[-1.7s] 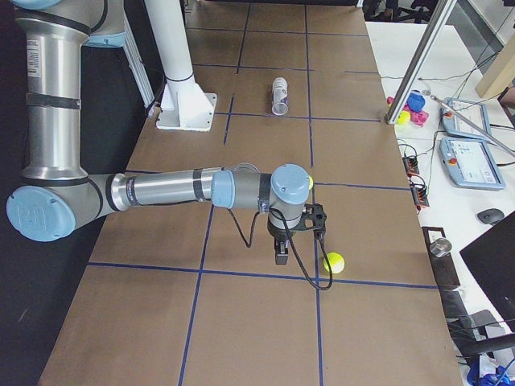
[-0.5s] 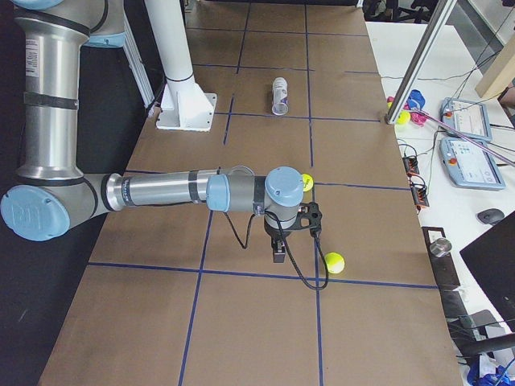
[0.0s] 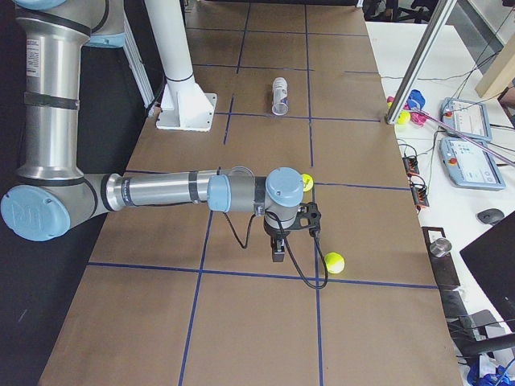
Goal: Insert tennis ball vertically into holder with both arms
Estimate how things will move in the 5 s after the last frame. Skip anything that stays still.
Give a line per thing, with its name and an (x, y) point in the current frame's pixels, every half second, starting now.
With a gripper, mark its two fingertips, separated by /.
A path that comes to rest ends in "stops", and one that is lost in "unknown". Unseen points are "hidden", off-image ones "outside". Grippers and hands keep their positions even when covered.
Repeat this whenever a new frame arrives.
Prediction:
robot's left gripper: outside outside outside/(283, 3) (298, 17)/(287, 21) (301, 39)/(287, 42) (292, 68)/(275, 71) (291, 84)/(274, 87) (288, 93)/(271, 96) (289, 101)/(272, 104) (286, 104)/(269, 107) (286, 105)/(269, 107)

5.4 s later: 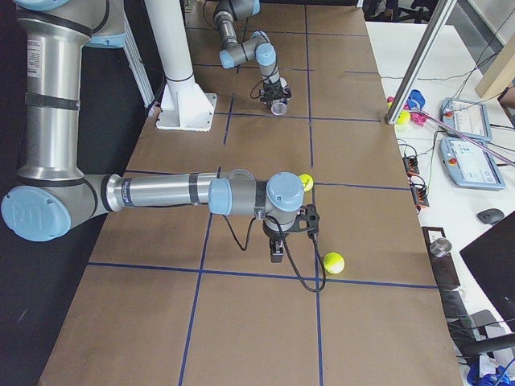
clear tennis ball can: (279, 96) (279, 96) (278, 96) (278, 96) (280, 94) (283, 91) (285, 88) (284, 88) (283, 88) stops
robot's left gripper: (285, 105)/(269, 107) (285, 105)/(269, 107) (285, 105)/(269, 108) (285, 107)/(271, 109) (286, 107)/(273, 109) (291, 101)/(278, 106) (296, 86)/(283, 93) (295, 75)/(282, 80) (294, 79)/(281, 84) (292, 83)/(280, 88) (292, 84)/(280, 89)
robot's right gripper: (272, 228)/(274, 256) (272, 228)/(274, 256) (272, 229)/(274, 256) (272, 229)/(274, 256) (272, 228)/(274, 256) (273, 225)/(276, 253) (280, 214)/(285, 240) (282, 201)/(290, 226) (295, 186)/(302, 208) (301, 178)/(308, 196) (301, 168)/(306, 186)

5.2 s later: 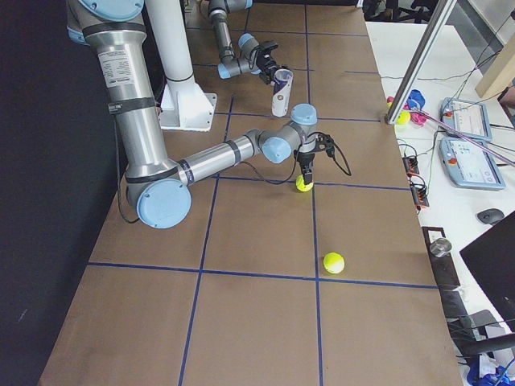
yellow tennis ball: (304, 183) (304, 183) (304, 183) (304, 183) (304, 183) (304, 173) (302, 139) (297, 108) (289, 79) (283, 73) (278, 70)
robot's right gripper: (302, 167)/(306, 184) (302, 169)/(307, 186) (299, 174)/(304, 190) (301, 175)/(306, 190) (303, 177)/(308, 190) (305, 174)/(309, 185) (305, 140)/(307, 151) (299, 96)/(299, 109) (291, 74)/(290, 87) (283, 66)/(281, 79) (279, 66)/(278, 79)

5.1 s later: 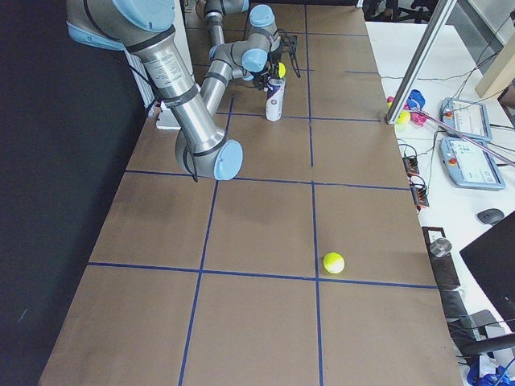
yellow tennis ball: (333, 263) (333, 263) (333, 263) (333, 263) (333, 263) (333, 263) (333, 263) (333, 264) (333, 266) (335, 263) (333, 242)
robot's right gripper: (279, 67)/(277, 79) (278, 68)/(277, 81) (278, 64)/(276, 82) (289, 80)/(287, 97) (310, 139)/(309, 155) (338, 203)/(339, 221) (344, 241)/(345, 262) (336, 255)/(337, 276) (332, 254)/(334, 274) (331, 256)/(333, 275) (337, 238)/(339, 252)

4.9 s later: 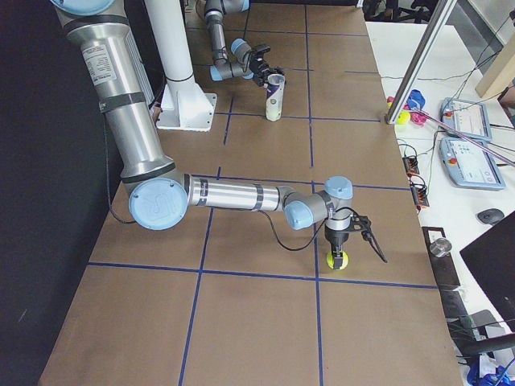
yellow tennis ball: (337, 259) (320, 183) (306, 136) (292, 103) (278, 71) (276, 77) (274, 94) (274, 103) stops
robot's left gripper: (285, 85)/(272, 91) (285, 85)/(271, 91) (284, 86)/(271, 91) (284, 86)/(271, 92) (284, 86)/(271, 92) (284, 86)/(271, 92) (284, 86)/(271, 92) (285, 82)/(271, 88) (286, 72)/(272, 77) (291, 66)/(276, 71) (314, 46)/(302, 55)
robot's right gripper: (336, 247)/(338, 261) (324, 181)/(326, 195) (294, 104)/(294, 117) (279, 70)/(277, 84) (277, 65)/(275, 77) (278, 64)/(276, 77) (278, 59)/(275, 77) (279, 59)/(277, 76) (287, 56)/(283, 75) (306, 58)/(300, 78) (320, 84)/(311, 105)

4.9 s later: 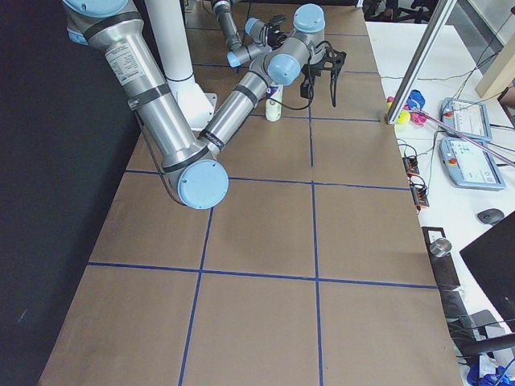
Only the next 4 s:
robot's left gripper: (308, 52)/(295, 59) (336, 25)/(328, 35) (349, 21)/(345, 32) (348, 14)/(345, 24) (335, 0)/(332, 9) outside outside outside outside
robot's right gripper: (317, 76)/(309, 97) (327, 103)/(320, 124) (333, 122)/(327, 144) (334, 147)/(332, 170) (334, 188)/(337, 213) (322, 225)/(327, 252) (303, 245)/(305, 274) (291, 254)/(293, 283) (288, 257)/(290, 286)

